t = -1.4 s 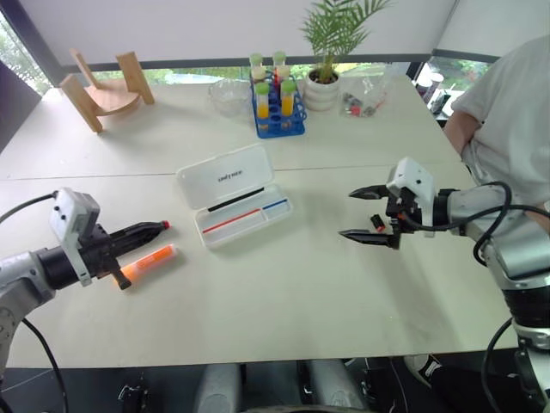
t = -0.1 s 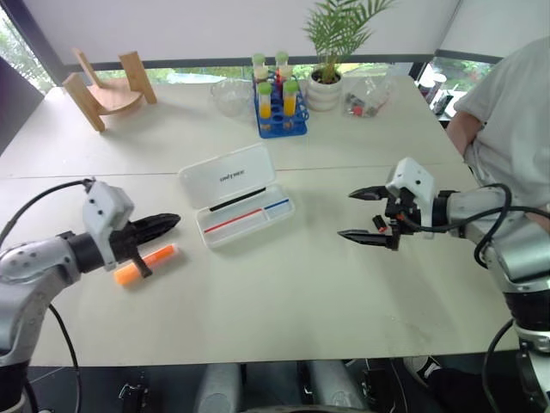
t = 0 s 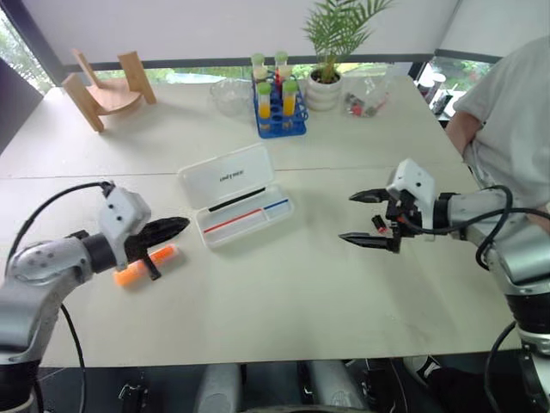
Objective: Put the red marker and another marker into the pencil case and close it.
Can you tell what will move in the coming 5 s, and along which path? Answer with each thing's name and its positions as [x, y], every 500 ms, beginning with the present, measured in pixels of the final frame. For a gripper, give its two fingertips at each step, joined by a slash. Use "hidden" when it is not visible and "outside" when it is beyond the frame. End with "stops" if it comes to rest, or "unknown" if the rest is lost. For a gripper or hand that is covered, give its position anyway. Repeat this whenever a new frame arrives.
translucent white pencil case: [235, 196] [235, 196] [235, 196] [243, 198] [274, 227] [281, 229] [276, 227] stops
left gripper: [189, 220]/[189, 223] [208, 224]/[211, 231] [227, 228]/[234, 239] [246, 238]/[249, 244] [262, 267]/[265, 272] [265, 269]/[267, 274] [267, 266]/[268, 284] [261, 214]/[270, 256] [199, 215]/[213, 249] [137, 216]/[156, 241] [143, 221]/[153, 232]
right gripper: [349, 199]/[338, 236] [350, 202]/[339, 239] [352, 204]/[340, 242] [354, 206]/[341, 244] [365, 197]/[350, 235] [368, 197]/[351, 234] [365, 197]/[349, 234] [363, 197]/[347, 234] stops

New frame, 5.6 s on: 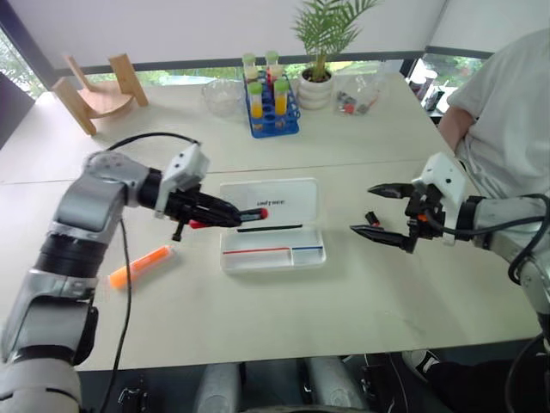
red-capped black marker: [229, 219] [278, 224] [271, 234] stops
orange highlighter: [141, 267] hidden hidden hidden [140, 267] [142, 266] [144, 265] [232, 241] [264, 249] [263, 254] [264, 256]
left gripper: [240, 214]/[242, 224] [293, 219]/[297, 226] [284, 224]/[289, 249] [245, 214]/[251, 250] [189, 212]/[196, 246] [171, 232]/[178, 257] [153, 253]/[161, 267] [241, 230]/[245, 247] [274, 237]/[277, 256] [272, 244]/[274, 261] [272, 239]/[274, 261]
right gripper: [367, 190]/[349, 227] [365, 193]/[345, 229] [366, 193]/[345, 229] [362, 194]/[343, 230] [357, 196]/[340, 232] [357, 196]/[341, 233] [357, 195]/[342, 233] [361, 192]/[344, 229] [365, 199]/[346, 235] [367, 208]/[350, 245] [370, 212]/[354, 252]

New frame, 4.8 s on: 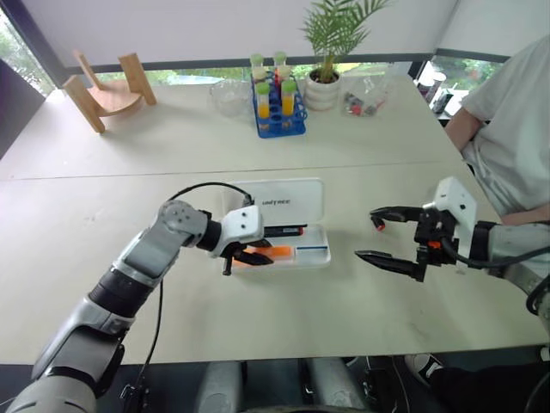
small black and red eraser: [377, 222] [377, 222] [375, 221] [373, 220] [369, 219] [327, 242] [308, 246] [306, 254] stops
left gripper: [272, 246]/[274, 262] [271, 228]/[274, 260] [234, 202]/[242, 243] [203, 194]/[216, 237] [190, 198]/[203, 241] [190, 201]/[202, 243] [189, 207]/[202, 250] [189, 206]/[202, 249] [163, 183]/[163, 186] [219, 178]/[218, 181] [240, 188]/[240, 191]
right gripper: [370, 213]/[354, 252] [370, 211]/[353, 251] [375, 209]/[354, 238] [370, 213]/[356, 225] [357, 217]/[355, 221] [316, 241]/[316, 247] [297, 247]/[302, 254] [299, 227]/[313, 271] [308, 191]/[303, 236] [320, 195]/[308, 237] [334, 206]/[323, 247]

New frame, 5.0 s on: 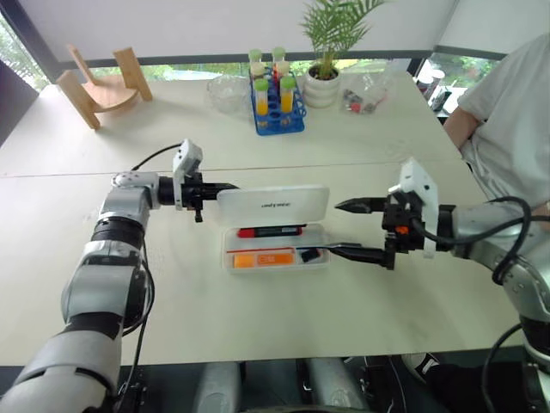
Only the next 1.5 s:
translucent white pencil case: [274, 229] [276, 245] stops
left gripper: [240, 188]/[240, 191] [253, 227]/[253, 230] [241, 222]/[241, 225] [229, 217]/[228, 220]
right gripper: [334, 206]/[323, 247] [370, 206]/[357, 246] [367, 205]/[353, 245] [364, 204]/[350, 243]

